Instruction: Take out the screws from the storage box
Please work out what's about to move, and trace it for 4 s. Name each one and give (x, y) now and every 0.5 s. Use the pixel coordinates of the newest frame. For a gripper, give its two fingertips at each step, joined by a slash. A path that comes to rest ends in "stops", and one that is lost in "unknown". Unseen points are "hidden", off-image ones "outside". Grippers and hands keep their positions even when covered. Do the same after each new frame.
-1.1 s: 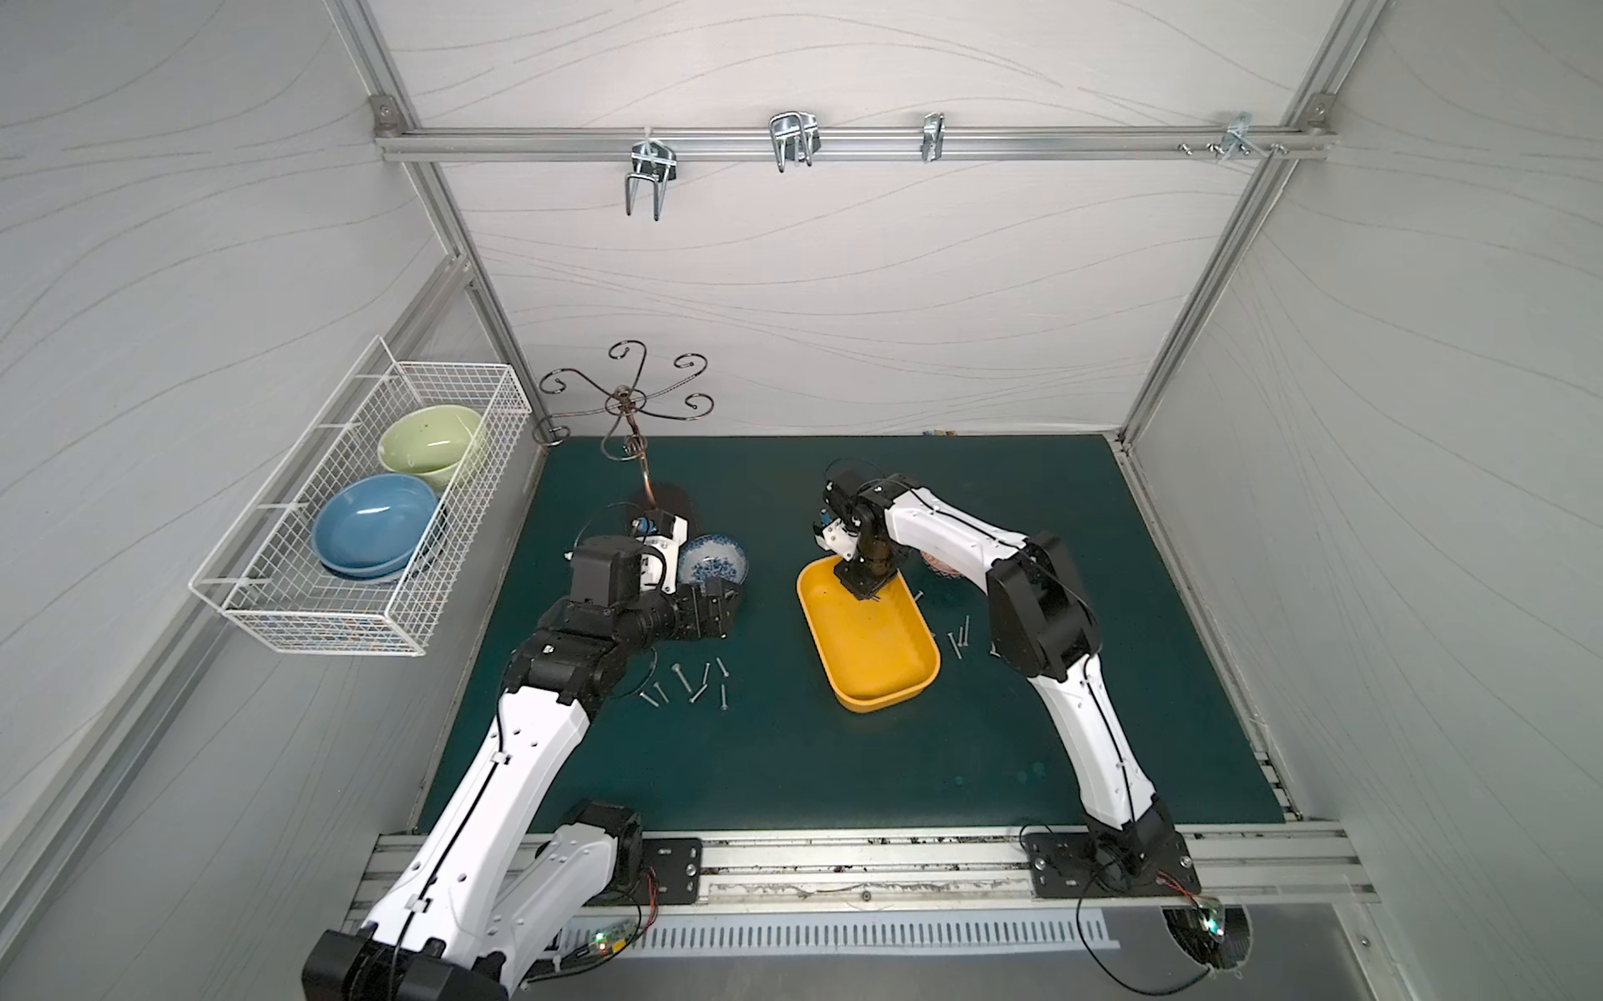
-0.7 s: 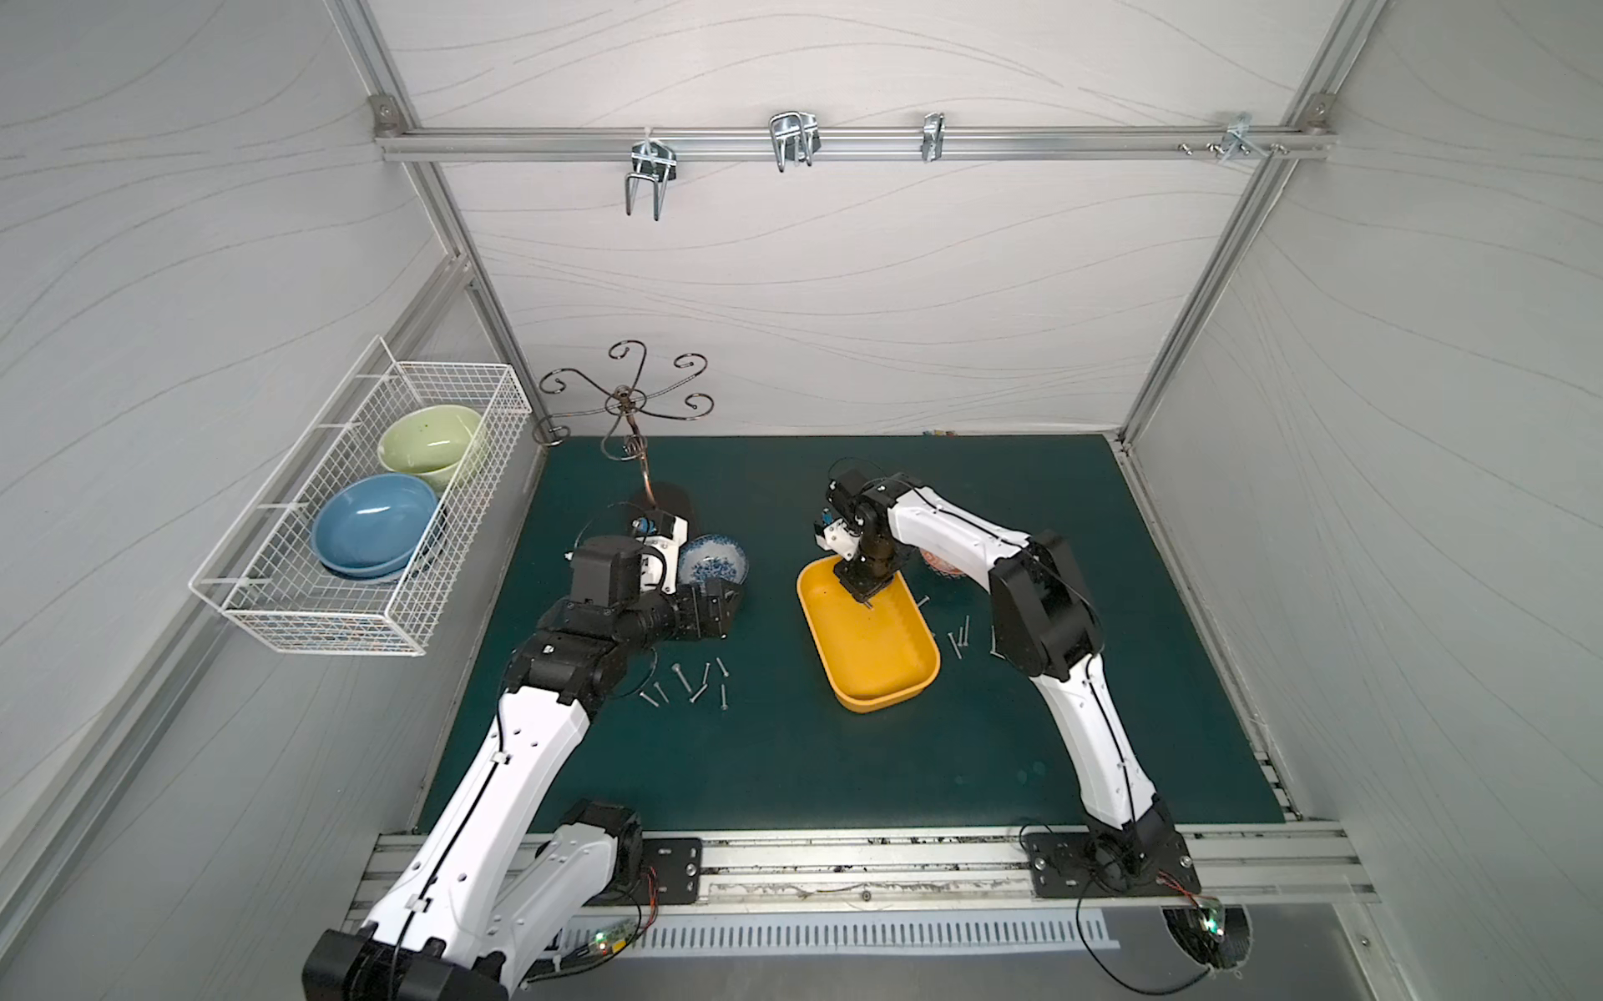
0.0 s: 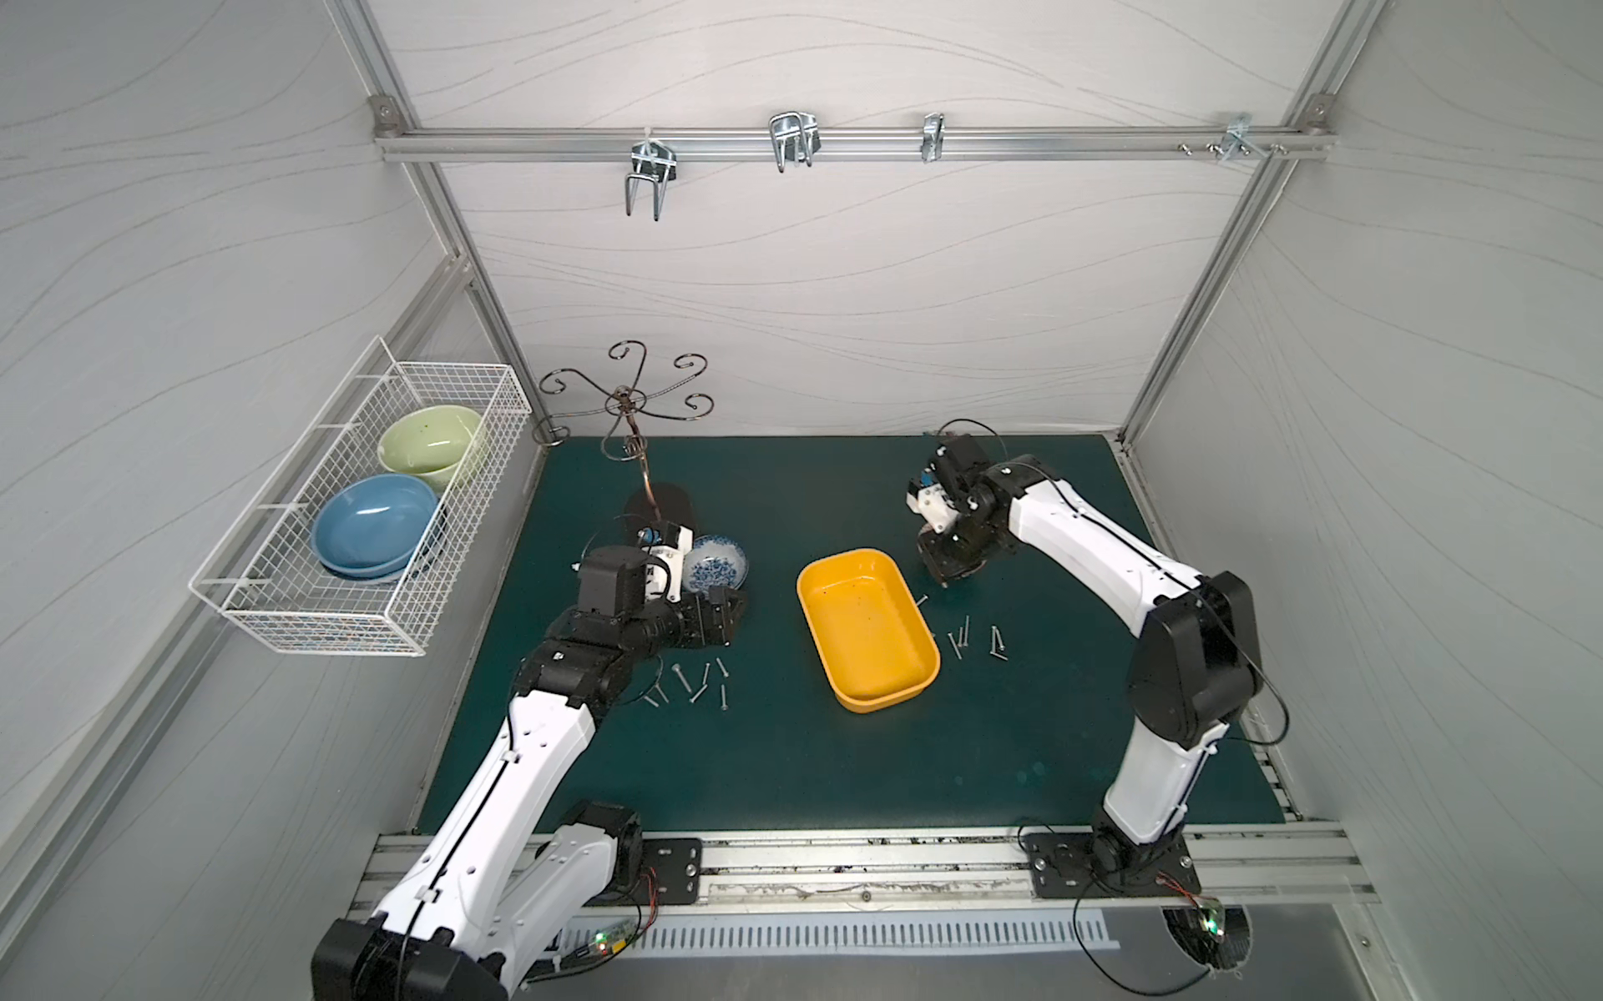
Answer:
small silver screw: (944, 586) (972, 628) stops
robot's left gripper: (696, 595)/(744, 597) (698, 591)/(746, 593) (689, 580)/(738, 581) (625, 591)/(683, 579) (563, 630)/(623, 601) (568, 621)/(625, 594) (598, 587)/(652, 573) (610, 582)/(668, 573) (611, 582)/(669, 573)
robot's right gripper: (934, 571)/(935, 571) (970, 619)/(971, 619) (976, 635)/(981, 634) (964, 602)/(1015, 599) (1066, 550)/(1123, 571) (1064, 586)/(1117, 602) (995, 567)/(1044, 560) stops

